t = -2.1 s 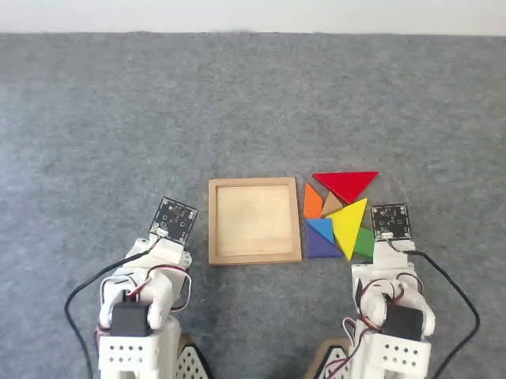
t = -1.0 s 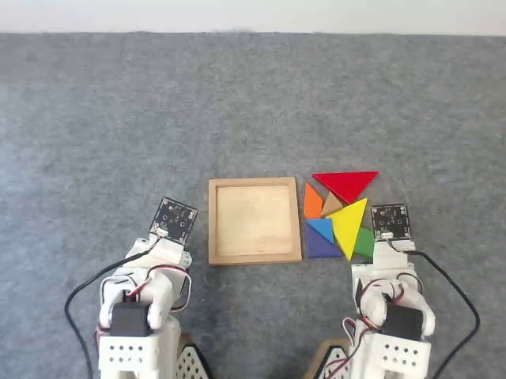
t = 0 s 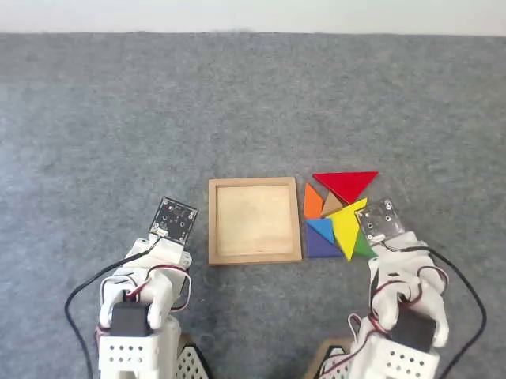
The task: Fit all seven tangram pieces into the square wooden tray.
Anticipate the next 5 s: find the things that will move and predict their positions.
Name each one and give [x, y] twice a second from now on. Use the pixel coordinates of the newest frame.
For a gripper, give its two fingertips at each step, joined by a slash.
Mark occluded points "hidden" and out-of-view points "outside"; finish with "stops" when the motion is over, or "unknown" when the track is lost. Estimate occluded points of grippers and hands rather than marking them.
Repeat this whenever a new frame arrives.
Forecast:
large red triangle: [346, 183] [346, 183] [346, 183] [345, 185] [383, 187] [407, 188] [409, 189] [406, 187] [405, 188] [389, 180] [377, 175]
right gripper: [379, 261]/[387, 257] [360, 212]/[367, 206] [345, 200]/[356, 189] [339, 205]/[358, 182] [373, 202]/[391, 182] [392, 202]/[412, 181] [389, 205]/[417, 179] [390, 207]/[419, 178] [389, 198]/[416, 174] [384, 195]/[408, 170] [370, 186]/[394, 163]

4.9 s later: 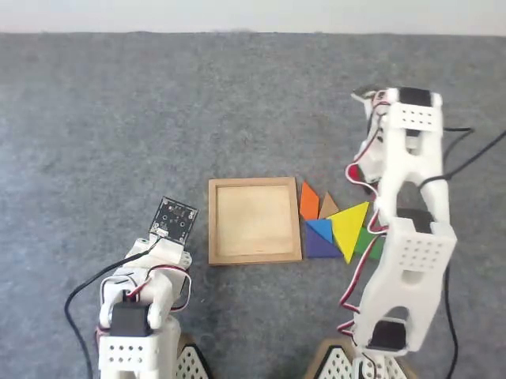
large red triangle: [378, 175] [375, 175] [374, 174] [374, 174] [376, 178] [367, 189] [367, 196] [366, 198] [366, 199] [367, 195] [342, 197]
right gripper: [372, 189]/[395, 163] [364, 170]/[390, 161] [358, 163]/[389, 161] [353, 165]/[392, 163] [350, 170]/[392, 167] [353, 175]/[386, 167] [338, 189]/[378, 164] [340, 203]/[374, 176] [343, 209]/[371, 182] [348, 204]/[370, 181] [327, 207]/[345, 183]

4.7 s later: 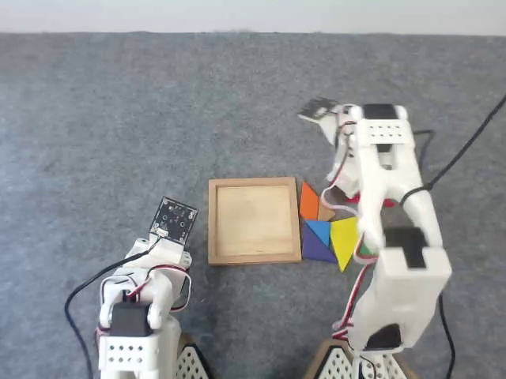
large red triangle: [367, 194] [326, 198] [286, 202] [253, 205] [252, 206] [252, 206] [251, 206] [251, 203] [250, 193] stops
right gripper: [350, 201]/[370, 180] [312, 210]/[328, 185] [273, 219]/[287, 191] [245, 223]/[257, 193] [260, 209]/[275, 183] [275, 195]/[292, 172] [277, 203]/[292, 186] [276, 215]/[286, 205] [295, 199]/[303, 192] [317, 218]/[325, 217] [332, 225]/[340, 228]

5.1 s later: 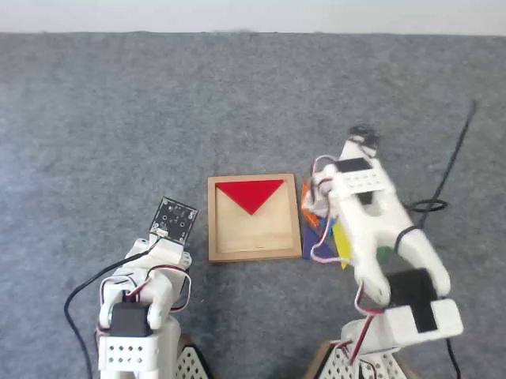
large yellow triangle: [349, 235] [364, 264] [364, 264] [364, 264] [364, 263] [363, 256] [363, 251] [363, 251] [362, 250] [360, 246] [363, 238]
small blue triangle: [327, 227] [352, 233] [352, 233] hidden hidden hidden hidden hidden hidden hidden hidden
medium purple triangle: [315, 247] [315, 247] [315, 247] [315, 247] [315, 246] [314, 237] [314, 231] [315, 229] [317, 224] stops
green square: [375, 246] [389, 256] hidden [393, 266] [392, 265] [390, 258] [390, 253] [390, 253] [390, 254] [390, 255] [388, 258]
right gripper: [333, 223]/[342, 226] [364, 223]/[374, 227] [354, 235]/[372, 235] [343, 268]/[376, 256] [338, 272]/[377, 260] [343, 251]/[377, 247] [346, 236]/[376, 238] [340, 239]/[375, 239] [339, 240]/[375, 237] [345, 235]/[377, 233] [362, 223]/[389, 225]

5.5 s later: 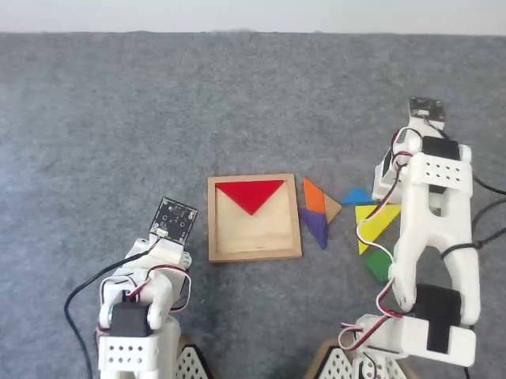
large yellow triangle: [372, 222] [372, 223] [372, 223] [373, 225] [369, 224] [361, 220] [360, 221] [360, 221] [360, 221] [362, 221] [364, 221]
right gripper: [392, 203]/[417, 208] [364, 201]/[402, 211] [351, 196]/[395, 212] [353, 203]/[397, 211] [352, 205]/[395, 209] [350, 200]/[389, 203] [345, 214]/[381, 207] [335, 231]/[371, 217] [335, 230]/[370, 218] [342, 225]/[372, 218] [349, 223]/[375, 219]

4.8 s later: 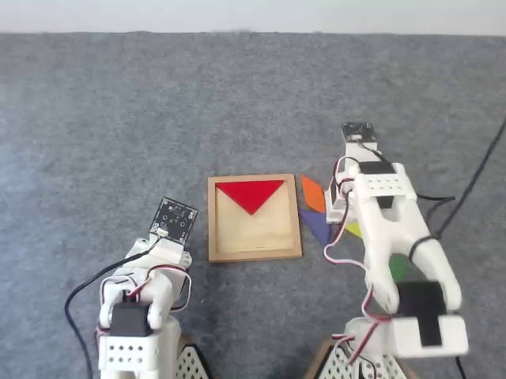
large yellow triangle: [364, 221] [363, 222] [362, 223] [363, 218] [363, 214] [364, 211] hidden hidden hidden hidden hidden
right gripper: [350, 223]/[376, 219] [348, 223]/[374, 219] [346, 223]/[373, 220] [348, 219]/[374, 215] [349, 215]/[374, 211] [339, 215]/[360, 207] [312, 220]/[323, 203] [289, 225]/[290, 203] [276, 228]/[267, 205] [273, 226]/[260, 205] [270, 227]/[256, 208]

